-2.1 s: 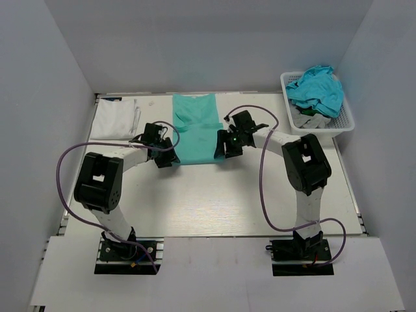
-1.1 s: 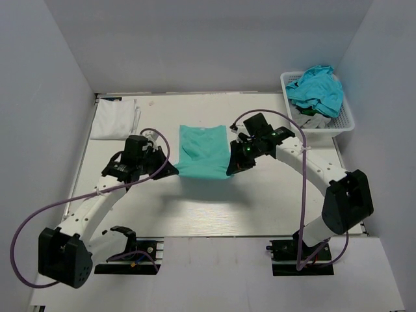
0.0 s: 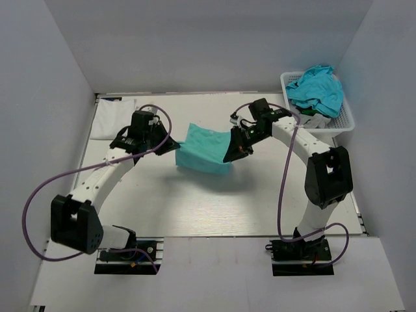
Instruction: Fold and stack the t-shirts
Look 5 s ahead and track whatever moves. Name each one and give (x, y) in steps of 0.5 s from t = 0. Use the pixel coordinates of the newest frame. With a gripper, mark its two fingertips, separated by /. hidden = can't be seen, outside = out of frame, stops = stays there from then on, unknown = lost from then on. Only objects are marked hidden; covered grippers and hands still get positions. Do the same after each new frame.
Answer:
teal t-shirt: (204, 150) (208, 136) (214, 118) (214, 117) (212, 123) (200, 156) (183, 200) (185, 200) stops
robot's left gripper: (178, 145)/(178, 145) (185, 123)/(185, 123) (200, 95)/(212, 86) (195, 107)/(209, 100) (198, 117)/(212, 113) (193, 170)/(209, 164) (165, 182)/(183, 174) (153, 214)/(170, 204) (156, 215)/(164, 209) (151, 215)/(161, 207) (156, 202)/(156, 202)
robot's right gripper: (224, 161)/(224, 161) (224, 141)/(224, 141) (233, 111)/(241, 120) (225, 111)/(238, 116) (229, 134)/(244, 138) (233, 156)/(249, 157) (221, 177)/(237, 171) (189, 176)/(201, 167) (187, 178)/(193, 174) (190, 181)/(193, 179) (194, 180)/(194, 180)

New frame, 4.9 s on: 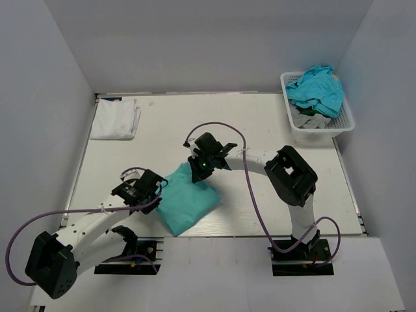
teal t-shirt: (185, 199) (187, 193) (183, 187) (181, 184) (182, 186) (182, 184) (180, 180) (178, 176) (178, 173) (179, 170) (179, 169)
robot's left gripper: (155, 205)/(155, 205) (160, 192)/(160, 192) (159, 185)/(159, 185) (156, 183)/(156, 183) (151, 182)/(151, 182) (149, 177)/(149, 177) (146, 177)/(149, 173) (140, 157)/(156, 143) (159, 169)/(176, 160) (159, 167)/(175, 157) (157, 158)/(175, 150)
robot's right gripper: (193, 181)/(193, 181) (195, 169)/(195, 169) (197, 166)/(197, 166) (197, 162)/(197, 162) (193, 159)/(193, 159) (192, 155)/(192, 155) (190, 154)/(190, 154) (182, 146)/(197, 140) (182, 174)/(192, 167) (186, 176)/(194, 171) (194, 164)/(204, 158)

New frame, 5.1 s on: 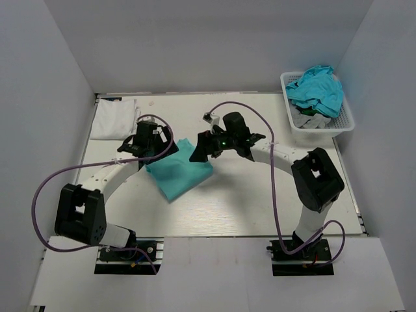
teal t-shirt: (179, 169) (183, 170) (184, 167) (184, 166) (184, 166) (186, 163) (189, 153) (174, 138) (155, 119) (143, 110) (131, 111)
robot's left gripper: (160, 157)/(178, 149) (173, 188)/(188, 184) (172, 186)/(187, 182) (156, 159)/(174, 152) (152, 176)/(170, 168) (158, 176)/(171, 170) (172, 156)/(172, 156) (160, 123)/(160, 123) (145, 108)/(145, 108) (131, 95)/(131, 95) (115, 97)/(115, 97)
robot's right gripper: (190, 159)/(200, 154) (173, 146)/(182, 144) (175, 147)/(184, 148) (188, 135)/(200, 132) (208, 135)/(223, 130) (219, 132)/(236, 128) (227, 130)/(245, 127) (232, 131)/(251, 128) (232, 133)/(252, 129) (230, 133)/(249, 130) (223, 129)/(242, 125)

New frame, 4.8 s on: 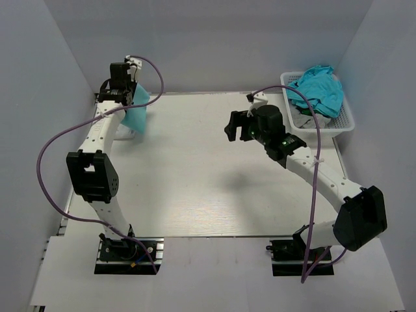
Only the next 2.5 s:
teal t-shirt: (135, 109) (126, 113) (117, 118) (112, 121) stops
robot's left gripper: (122, 96)/(122, 96) (110, 102)/(110, 102) (95, 109)/(99, 110) (91, 106)/(111, 106) (142, 122)/(162, 119) (159, 154)/(179, 152)
robot's right gripper: (225, 129)/(244, 125) (221, 129)/(240, 125) (219, 127)/(237, 124) (217, 129)/(234, 125) (233, 149)/(251, 147) (251, 173)/(269, 173)

